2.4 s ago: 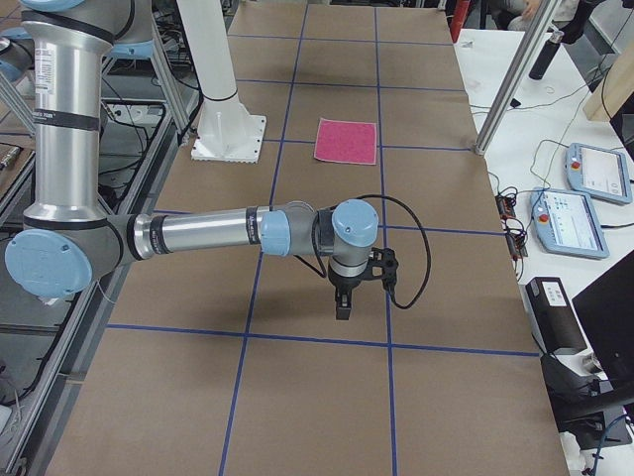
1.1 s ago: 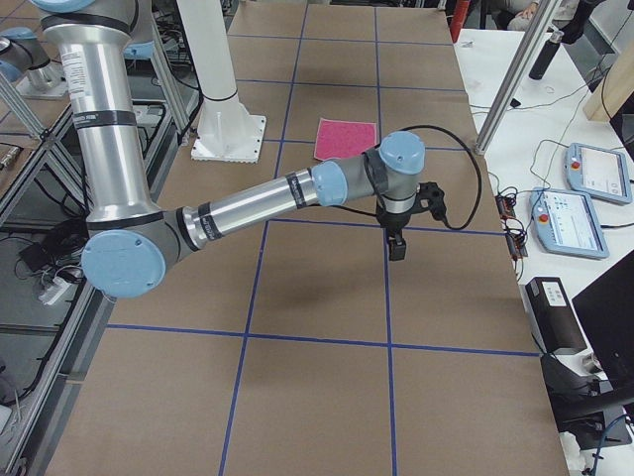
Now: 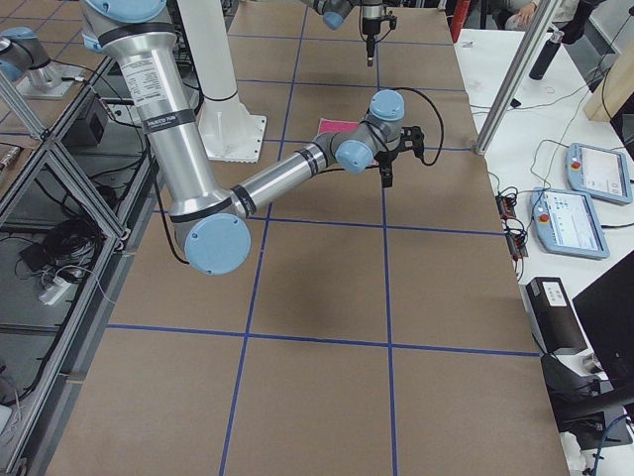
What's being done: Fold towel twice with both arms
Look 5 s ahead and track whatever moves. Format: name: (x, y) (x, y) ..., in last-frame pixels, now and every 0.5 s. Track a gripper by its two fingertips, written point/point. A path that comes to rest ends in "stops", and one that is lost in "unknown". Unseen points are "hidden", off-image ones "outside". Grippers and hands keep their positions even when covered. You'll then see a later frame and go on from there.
robot's left gripper: (369, 58)/(368, 64) (345, 92)/(349, 97) (329, 105)/(333, 111) (325, 110)/(328, 116) (324, 113)/(327, 118) (324, 114)/(326, 119) stops
robot's right gripper: (381, 160)/(385, 184) (365, 143)/(363, 167) (351, 139)/(348, 162) (346, 139)/(344, 161) (345, 139)/(343, 162) (345, 139)/(343, 162) (345, 139)/(343, 162) (345, 139)/(343, 162) (345, 139)/(342, 162) (339, 134)/(336, 156) (331, 137)/(327, 157)

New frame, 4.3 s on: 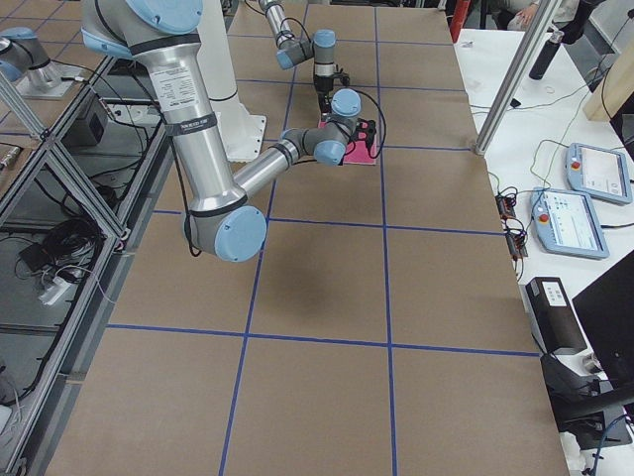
pink and grey towel: (346, 141) (346, 141) (346, 141) (346, 141) (346, 141) (346, 141) (348, 141) (350, 140) (353, 140) (356, 139) (360, 139)
robot's left gripper: (323, 119)/(323, 119) (323, 119)/(323, 119) (322, 119)/(323, 119) (323, 119)/(323, 119) (323, 119)/(323, 119) (323, 119)/(323, 119) (323, 119)/(323, 119) (325, 119)/(325, 119) (339, 112)/(339, 112) (350, 113)/(350, 113) (359, 112)/(359, 112)
robot's right gripper: (341, 137)/(338, 159) (333, 134)/(329, 154) (327, 141)/(323, 160) (322, 142)/(318, 160) (320, 146)/(317, 160) (319, 149)/(317, 161) (318, 154)/(318, 154) (322, 147)/(322, 147) (336, 145)/(336, 145) (351, 145)/(351, 145) (359, 152)/(359, 152)

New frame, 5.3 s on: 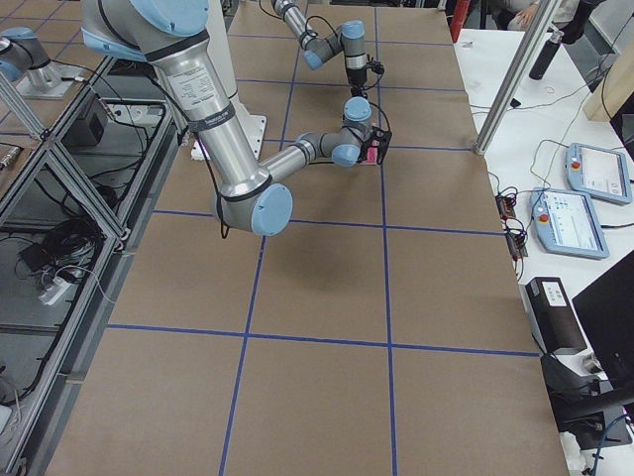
robot's left gripper: (360, 112)/(360, 112) (360, 113)/(360, 113) (360, 113)/(360, 113) (361, 113)/(361, 113) (363, 114)/(364, 114) (363, 110)/(369, 114) (360, 109)/(369, 115) (352, 116)/(361, 122) (355, 123)/(364, 129) (360, 124)/(369, 130) (366, 127)/(375, 134)
robot's right gripper: (364, 156)/(364, 156) (367, 151)/(367, 151) (367, 152)/(367, 152) (367, 154)/(367, 154) (367, 153)/(367, 153) (374, 142)/(367, 156) (379, 136)/(371, 156) (388, 141)/(379, 162) (391, 147)/(383, 168) (391, 152)/(383, 174) (392, 154)/(383, 176)

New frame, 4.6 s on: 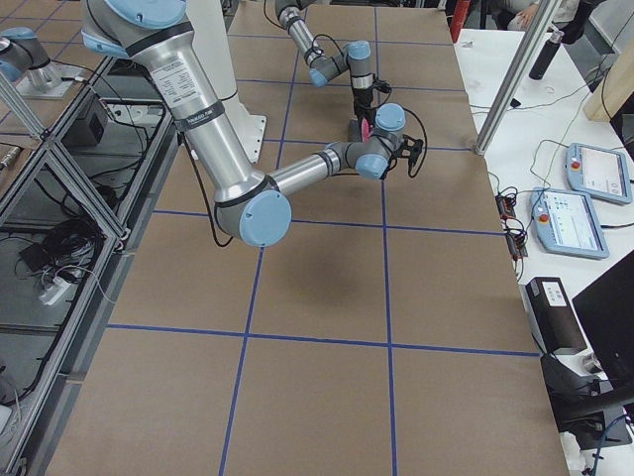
robot's left gripper: (362, 125)/(371, 132) (367, 128)/(377, 134) (373, 132)/(383, 138) (378, 131)/(389, 137) (392, 117)/(404, 122) (398, 103)/(409, 107) stops
robot's right gripper: (391, 153)/(383, 175) (391, 155)/(383, 176) (391, 155)/(383, 177) (392, 155)/(384, 177) (387, 147)/(378, 168) (379, 137)/(366, 154) (373, 139)/(358, 153) (370, 142)/(354, 156) (369, 145)/(354, 158) (366, 149)/(353, 159) (363, 151)/(355, 158)

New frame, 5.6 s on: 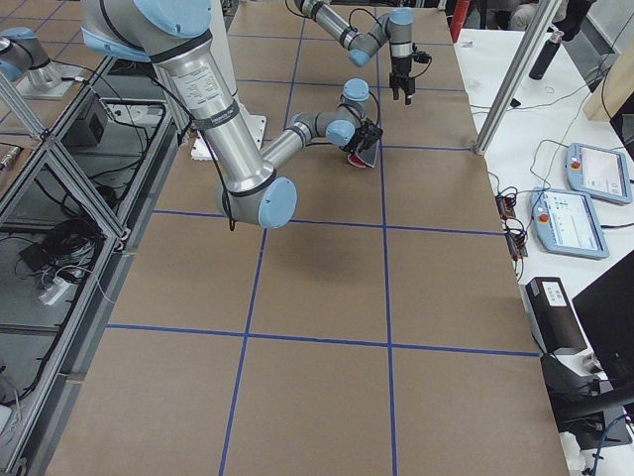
pink and grey towel: (363, 145) (346, 138) (335, 134) (324, 130) stops
robot's left gripper: (396, 99)/(407, 103) (395, 98)/(406, 103) (396, 97)/(406, 102) (396, 97)/(407, 101) (397, 90)/(408, 94) (378, 75)/(389, 78) (335, 83)/(346, 86) (296, 104)/(305, 109) (287, 112)/(295, 118) (288, 118)/(297, 125) (290, 121)/(297, 126)
robot's right gripper: (353, 152)/(353, 152) (331, 133)/(331, 133) (309, 116)/(308, 116) (311, 104)/(305, 111) (332, 97)/(320, 113) (361, 129)/(352, 149) (371, 149)/(365, 170) (372, 154)/(366, 175) stops

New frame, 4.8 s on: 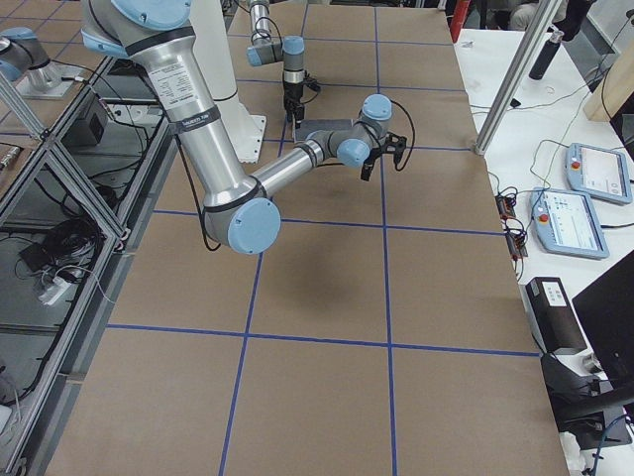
pink and grey towel: (324, 130) (324, 130) (324, 130) (329, 129) (335, 127) (342, 125) (347, 126) (351, 126) (356, 127) stops
robot's left gripper: (289, 119)/(297, 126) (291, 120)/(298, 126) (295, 123)/(297, 124) (299, 124)/(299, 124) (326, 117)/(326, 117) (346, 110)/(347, 110) (353, 107)/(354, 107) (362, 115)/(363, 115) (369, 117)/(370, 117) (370, 119)/(379, 120) (373, 114)/(390, 115)
robot's right gripper: (372, 157)/(366, 178) (372, 159)/(366, 179) (371, 160)/(365, 180) (370, 161)/(364, 182) (367, 162)/(361, 182) (366, 162)/(361, 182) (366, 163)/(360, 183) stops

